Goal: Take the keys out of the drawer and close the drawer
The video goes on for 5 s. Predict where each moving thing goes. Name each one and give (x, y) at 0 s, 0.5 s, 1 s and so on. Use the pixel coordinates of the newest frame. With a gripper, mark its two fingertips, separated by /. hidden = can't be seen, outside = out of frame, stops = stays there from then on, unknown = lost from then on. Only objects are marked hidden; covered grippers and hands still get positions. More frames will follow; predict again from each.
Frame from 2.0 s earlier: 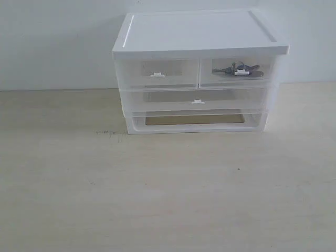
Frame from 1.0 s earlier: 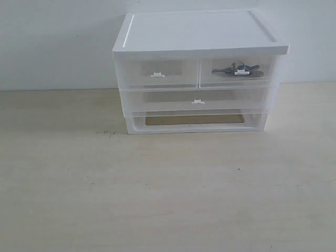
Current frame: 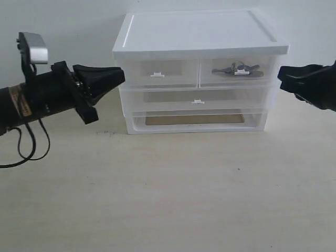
robot's left gripper: (127, 75)/(128, 76) (138, 86)/(139, 88) (134, 69)/(135, 70) (137, 72)/(138, 73) (137, 72)/(138, 73) (137, 71)/(138, 72) (137, 71)/(138, 72) (138, 73)/(139, 74) (143, 81)/(144, 83) stops
robot's right gripper: (282, 71)/(287, 71) (242, 58)/(254, 69) (240, 69)/(251, 80) (239, 66)/(250, 78) (238, 65)/(249, 76) (221, 72)/(232, 83) (227, 67)/(236, 78) (234, 72)/(237, 75) (233, 78)/(233, 78) (233, 81)/(234, 82) (243, 65)/(251, 77)

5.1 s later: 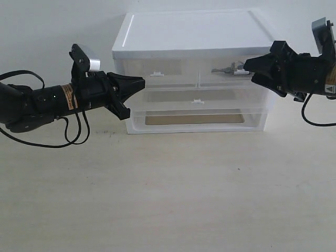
bunch of keys with blue fob: (239, 70) (239, 70) (239, 71) (240, 79) (243, 95) (247, 110) (250, 114) stops
small clear plastic drawer: (235, 67) (235, 67) (235, 68) (238, 75) (246, 89) (251, 100) (254, 104) stops
robot's left gripper: (145, 81)/(146, 82) (146, 81)/(147, 82) (146, 81)/(147, 82) (151, 80)/(152, 81) stops
robot's right gripper: (243, 65)/(251, 77) (236, 65)/(243, 77) (240, 72)/(241, 73) (239, 88)/(239, 88) (249, 103)/(250, 103) (251, 120)/(251, 120) (256, 123)/(257, 123) (262, 119)/(262, 119) (244, 111)/(254, 112) (311, 4)/(329, 2) outside

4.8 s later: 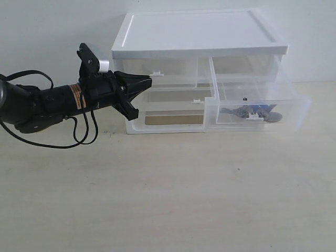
bunch of keys with blue fob: (252, 112) (252, 112) (252, 112) (252, 112) (256, 115) (258, 115) (258, 114) (258, 114) (258, 114) (258, 109) (258, 104)
robot's right gripper: outside (309, 21)/(326, 18) (231, 81)/(243, 74) (241, 104)/(253, 97) (240, 113)/(252, 107) (245, 109)/(245, 109) (245, 85)/(245, 85) (252, 99)/(267, 89) (248, 112)/(262, 103) (253, 107)/(253, 106) (248, 85)/(248, 85)

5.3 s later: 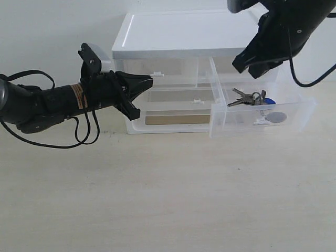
bunch of keys with blue fob: (258, 104) (258, 104) (259, 104) (264, 87) (270, 64) (277, 42) (203, 145) (180, 176) (176, 156) (178, 173) (178, 196)
small clear plastic drawer: (259, 106) (259, 106) (259, 106) (259, 106) (259, 106) (259, 106) (259, 106) (258, 105) (253, 101) stops
robot's right gripper: (250, 75)/(254, 72) (239, 108)/(254, 96) (241, 106)/(248, 100) (238, 64)/(246, 56) (263, 2)/outside (276, 24)/(289, 17) (204, 130)/(213, 121) (175, 178)/(183, 170) (169, 151)/(176, 143) (165, 156)/(181, 138) (156, 169)/(156, 169)

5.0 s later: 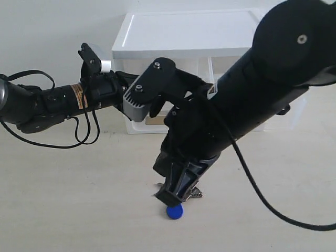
small clear plastic drawer: (252, 101) (251, 99) (250, 95) (249, 93) (249, 94) (249, 95) (248, 90) (247, 86) stops
robot's right gripper: (156, 169)/(156, 169) (263, 107)/(263, 107) (263, 93)/(263, 93) (254, 73)/(254, 73) (277, 35)/(277, 35) (288, 105)/(288, 105) (277, 89)/(277, 89) (265, 77)/(265, 77) (251, 65)/(251, 65) (242, 86)/(243, 86) (241, 105)/(241, 105)

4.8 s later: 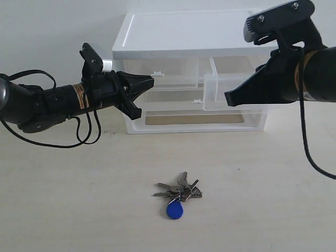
small clear plastic drawer: (247, 85) (244, 79) (237, 70) (236, 68) stops
robot's right gripper: (250, 83)/(250, 83) (234, 84)/(234, 84) (247, 72)/(247, 72) (227, 46)/(227, 46) (196, 86)/(196, 86) (231, 96)/(231, 96) (176, 169)/(195, 148) (168, 205)/(188, 184) (166, 210)/(184, 190) (183, 193)/(183, 193) (175, 192)/(175, 192)

